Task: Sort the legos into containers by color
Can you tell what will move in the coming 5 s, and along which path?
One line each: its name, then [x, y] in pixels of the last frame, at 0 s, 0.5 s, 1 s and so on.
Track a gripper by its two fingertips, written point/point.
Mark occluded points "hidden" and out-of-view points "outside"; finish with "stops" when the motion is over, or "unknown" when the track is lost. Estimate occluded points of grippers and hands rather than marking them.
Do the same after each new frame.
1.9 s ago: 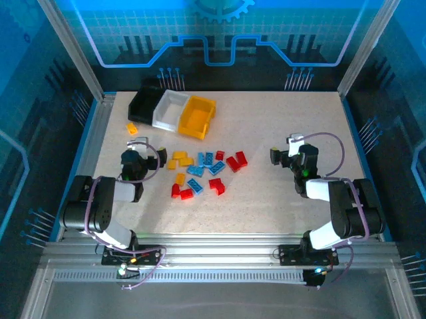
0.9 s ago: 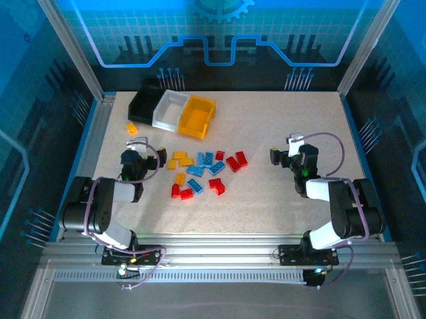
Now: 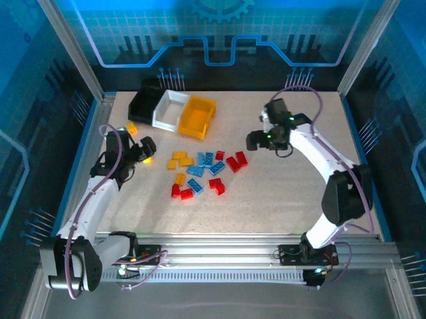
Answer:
red lego brick: [242, 159] [242, 159] [242, 159] [242, 159] [242, 159] [243, 159] [246, 159] [244, 157] [227, 142] [217, 131] [229, 133]
robot's left gripper: [127, 155]/[148, 143] [142, 168]/[162, 158] [144, 170]/[163, 159] [144, 171]/[164, 160] [145, 171]/[165, 160] [147, 172]/[166, 161] [147, 172]/[166, 160] [149, 171]/[167, 159] [153, 173]/[170, 160] [159, 161]/[175, 148] [188, 121]/[204, 111]
robot's right gripper: [251, 146]/[272, 146] [234, 162]/[249, 159] [234, 159]/[247, 156] [237, 159]/[249, 157] [238, 159]/[250, 158] [237, 160]/[248, 159] [243, 163]/[254, 162] [244, 163]/[251, 162] [225, 148]/[231, 150] [205, 128]/[211, 130] [231, 133]/[236, 136]

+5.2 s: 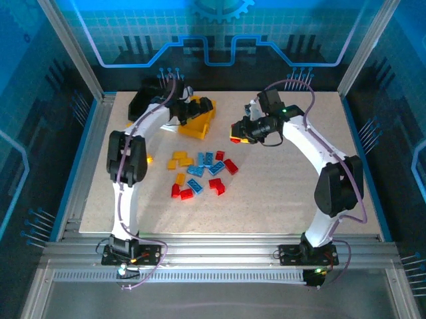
black bin: [146, 106] [157, 109] [180, 116] [192, 120] stops
white bin: [171, 110] [182, 115] [205, 123] [217, 129] stops
yellow bin: [197, 117] [209, 122] [232, 133] [244, 139] stops
red lego brick: [236, 134] [245, 137] [262, 140] [273, 132] [268, 124] [254, 129] [243, 136] [241, 147] stops
yellow lego brick: [132, 128] [132, 128] [132, 128] [132, 128] [132, 128] [132, 128] [132, 128] [132, 128] [132, 128] [134, 127] [140, 125]
robot's left gripper: [194, 118]/[210, 109] [216, 128]/[233, 121] [247, 141]/[265, 133] [250, 143]/[267, 135] [223, 121]/[240, 111] [157, 144]/[177, 134] [133, 154]/[152, 141] [126, 140]/[144, 128] [126, 136]/[142, 127] [129, 135]/[141, 128] [132, 135]/[138, 131]
robot's right gripper: [231, 136]/[237, 138] [240, 137]/[244, 139] [259, 144]/[264, 147] [270, 140]/[274, 143] [265, 112]/[271, 115] [238, 128]/[244, 130] [237, 136]/[246, 138] [236, 135]/[250, 137] [236, 133]/[250, 135] [235, 137]/[249, 139] [234, 138]/[247, 140]

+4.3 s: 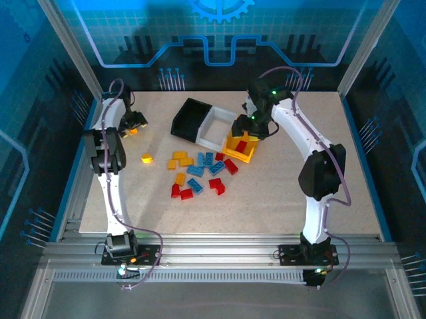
yellow lego brick: [132, 128] [138, 125] [145, 123] [150, 120] [190, 121] stops
yellow lego brick: [146, 158] [146, 158] [146, 158] [146, 158] [146, 158] [146, 158] [146, 158] [146, 158] [147, 158] [152, 155] [175, 136]
robot's left gripper: [127, 135]/[141, 127] [131, 135]/[139, 130] [132, 137]/[138, 134] [160, 122]/[167, 118] [181, 123]/[190, 117] [155, 132]/[171, 126] [134, 165]/[149, 156] [136, 163]/[150, 153] [142, 164]/[151, 156] [148, 157]/[154, 153] [172, 115]/[177, 109]
robot's right gripper: [235, 137]/[249, 139] [234, 138]/[247, 140] [233, 138]/[246, 140] [236, 147]/[249, 149] [242, 150]/[255, 152] [240, 151]/[253, 153] [234, 155]/[248, 156] [231, 158]/[244, 159] stops

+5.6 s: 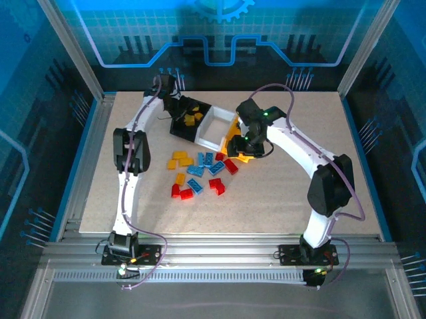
yellow lego brick: [172, 164] [172, 164] [172, 164] [172, 164] [171, 164] [168, 163] [168, 163] [168, 159] [170, 150] [184, 111] [192, 124]
robot's left gripper: [191, 117]/[197, 110] [184, 117]/[194, 108] [163, 163]/[178, 161] [163, 167]/[176, 167] [164, 167]/[175, 167] [166, 168]/[173, 168] [164, 167]/[173, 168] [166, 161]/[172, 162] [167, 154]/[171, 153] [182, 110]/[186, 108] [186, 119]/[192, 116]
robot's right gripper: [232, 156]/[246, 157] [229, 158]/[243, 158] [226, 166]/[240, 166] [227, 171]/[241, 170] [227, 171]/[241, 170] [226, 169]/[240, 169] [226, 169]/[240, 169] [226, 168]/[239, 167] [226, 168]/[239, 167] [231, 170]/[244, 169] [235, 172]/[249, 171]

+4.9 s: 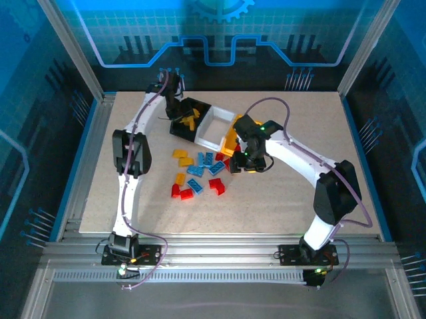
small red lego brick: [220, 189] [221, 189] [222, 189] [222, 189] [230, 161] [237, 137] [242, 134] stops
robot's left gripper: [186, 119]/[191, 117] [185, 121]/[193, 116] [174, 130]/[184, 124] [167, 142]/[179, 136] [167, 148]/[178, 142] [171, 163]/[183, 158] [173, 177]/[187, 172] [169, 185]/[185, 178] [170, 191]/[187, 181] [167, 188]/[187, 178] [166, 192]/[186, 182]
robot's right gripper: [235, 172]/[249, 171] [229, 176]/[242, 176] [217, 190]/[231, 185] [217, 192]/[227, 187] [221, 180]/[228, 177] [235, 133]/[242, 133] [233, 132]/[243, 133] [230, 138]/[245, 138] [223, 180]/[239, 174] [209, 188]/[227, 183] [211, 185]/[227, 181]

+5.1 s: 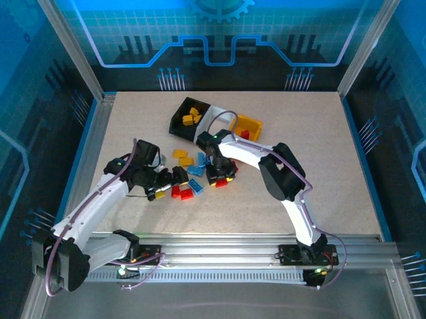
red lego brick: [221, 182] [220, 172] [233, 127] [240, 131] [239, 142] stops
red lego brick: [175, 191] [175, 191] [175, 191] [175, 191] [175, 191] [175, 191] [175, 180] [176, 170] [183, 158] [234, 126] [240, 134]
robot's left gripper: [166, 193]/[186, 182] [164, 193]/[184, 180] [169, 187]/[190, 174] [170, 180]/[191, 171] [166, 185]/[185, 179] [169, 188]/[181, 185] [168, 195]/[177, 193] [165, 190]/[170, 189] [186, 148]/[190, 145] [232, 126]/[236, 123] [235, 128]/[242, 123]
robot's right gripper: [215, 183]/[226, 181] [214, 173]/[224, 171] [228, 126]/[238, 126] [233, 130]/[244, 131] [234, 136]/[248, 137] [235, 147]/[249, 148] [234, 150]/[248, 150] [229, 150]/[243, 150] [246, 155]/[261, 158] [254, 169]/[268, 173] [251, 175]/[266, 177]

